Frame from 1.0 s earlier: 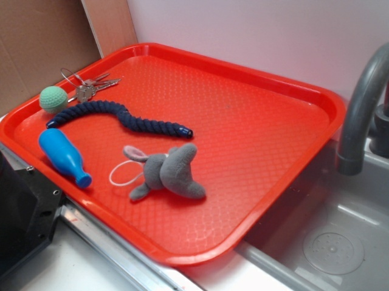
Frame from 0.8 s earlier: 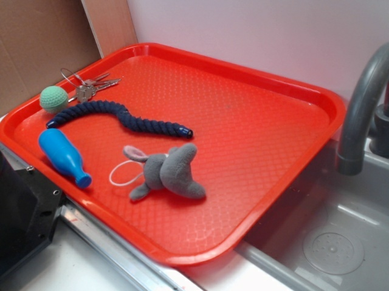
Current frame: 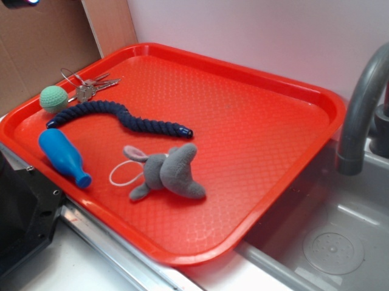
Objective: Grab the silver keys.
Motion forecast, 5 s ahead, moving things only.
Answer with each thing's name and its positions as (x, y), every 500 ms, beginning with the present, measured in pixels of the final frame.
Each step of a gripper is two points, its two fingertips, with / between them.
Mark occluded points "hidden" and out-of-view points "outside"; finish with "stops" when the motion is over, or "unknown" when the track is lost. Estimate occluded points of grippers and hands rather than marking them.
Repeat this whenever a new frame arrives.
robot's right gripper: (39, 5)/outside (45, 40)/(92, 25) (52, 62)/(95, 50) (52, 62)/(95, 50) (51, 66)/(93, 53) (49, 78)/(89, 64) (52, 78)/(92, 65) (55, 81)/(95, 71) (61, 79)/(100, 72) (68, 84)/(105, 79) (80, 84)/(96, 82)

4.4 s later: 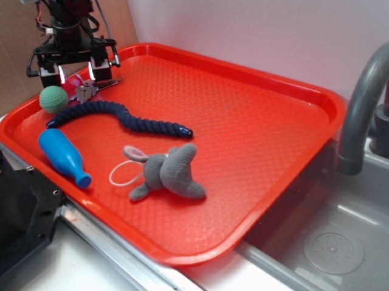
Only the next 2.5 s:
silver keys on a wire ring: (89, 87) (90, 87) (90, 88) (90, 88) (123, 46) (155, 4)
robot's right gripper: (65, 83)/(103, 77) (78, 84)/(98, 81) (83, 85)/(93, 83) (83, 88)/(94, 87) (112, 30)/(124, 28) outside

